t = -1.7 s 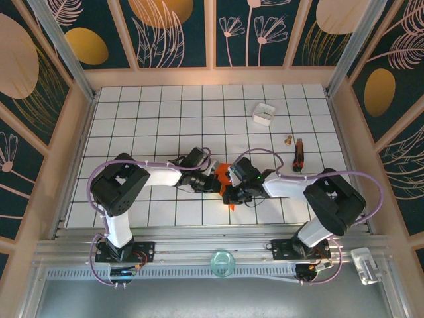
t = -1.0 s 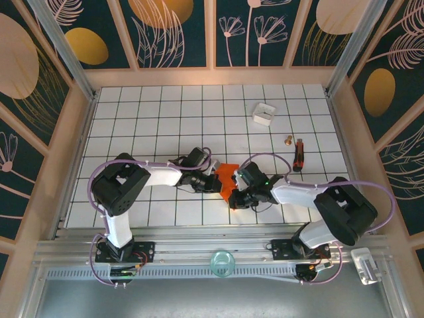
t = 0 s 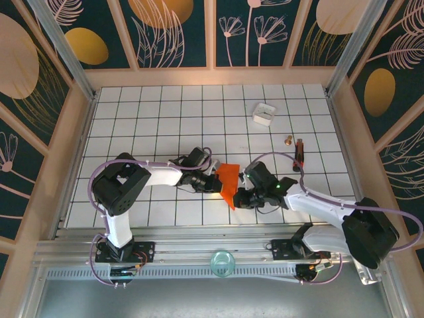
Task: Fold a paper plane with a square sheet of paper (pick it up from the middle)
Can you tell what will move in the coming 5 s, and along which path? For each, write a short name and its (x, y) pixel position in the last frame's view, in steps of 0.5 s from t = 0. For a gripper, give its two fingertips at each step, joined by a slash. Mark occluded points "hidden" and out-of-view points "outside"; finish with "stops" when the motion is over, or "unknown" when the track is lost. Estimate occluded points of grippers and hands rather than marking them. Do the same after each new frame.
robot's left gripper: (220, 191)/(220, 191) (220, 191)/(221, 191) (219, 189)/(222, 189) (224, 198)/(225, 198) (225, 197)/(225, 197) (219, 187)/(220, 186) (215, 182)/(216, 182) (207, 183)/(211, 181) (212, 190)/(218, 188) (216, 189)/(223, 187) (216, 189)/(224, 185)
robot's right gripper: (234, 204)/(234, 204) (228, 204)/(228, 204) (230, 205)/(230, 205) (230, 205)/(230, 205) (230, 206)/(230, 206) (231, 206)/(231, 206) (231, 206)/(231, 206) (234, 193)/(234, 193) (237, 192)/(237, 192) stops

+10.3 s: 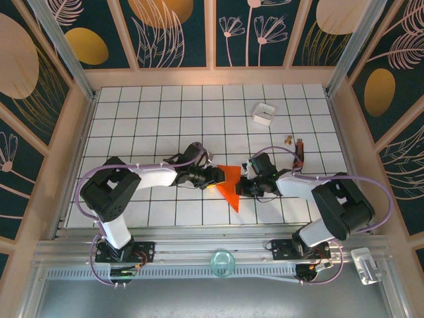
orange sheet of paper: (229, 184) (229, 184) (229, 184) (228, 184) (228, 184) (228, 184) (228, 184) (226, 185) (221, 179) stops
robot's left gripper: (216, 184)/(224, 180) (218, 183)/(226, 180) (217, 183)/(225, 180) (217, 179)/(225, 177) (216, 180)/(224, 179) (215, 181)/(221, 180) (218, 180)/(220, 180) (217, 180)/(217, 180) (212, 175)/(213, 175) stops
robot's right gripper: (237, 192)/(237, 192) (236, 192)/(236, 192) (236, 192)/(236, 192) (236, 192)/(236, 192) (236, 192)/(236, 192) (236, 192)/(236, 192) (235, 191)/(235, 191) (233, 187)/(236, 187) (220, 185)/(227, 183) (216, 190)/(225, 187) (218, 190)/(226, 188)

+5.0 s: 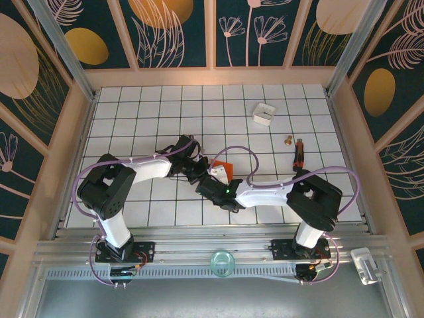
orange sheet of paper: (221, 180) (219, 182) (219, 182) (219, 182) (220, 181) (220, 183) (220, 185) (221, 187) (223, 189) (220, 189) (219, 189)
robot's left gripper: (214, 176)/(214, 176) (213, 177)/(214, 177) (213, 177)/(214, 177) (213, 178)/(214, 178) (213, 179)/(213, 178) (202, 165)/(207, 161) (210, 177)/(210, 176) (207, 184)/(208, 184) (210, 182)/(210, 181) stops

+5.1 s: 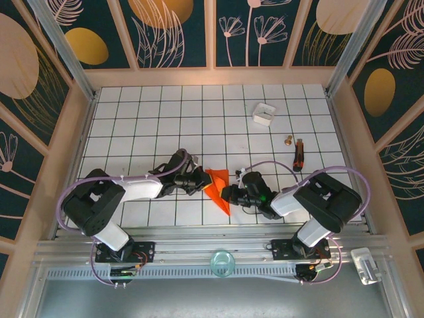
robot's left gripper: (211, 182)/(211, 182) (216, 180)/(217, 180) (218, 180)/(218, 180) (221, 178)/(221, 178) (219, 181)/(220, 180) stops

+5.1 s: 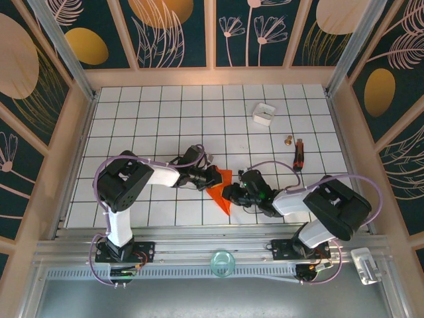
robot's right gripper: (222, 193)/(224, 194) (219, 192)/(223, 194) (220, 193)/(224, 194) (222, 192)/(226, 194) (224, 191)/(228, 193) (224, 197)/(228, 198) (222, 196)/(226, 198) (224, 198)/(228, 199) (228, 202)/(229, 202) (227, 203)/(228, 204) (228, 201)/(232, 203)

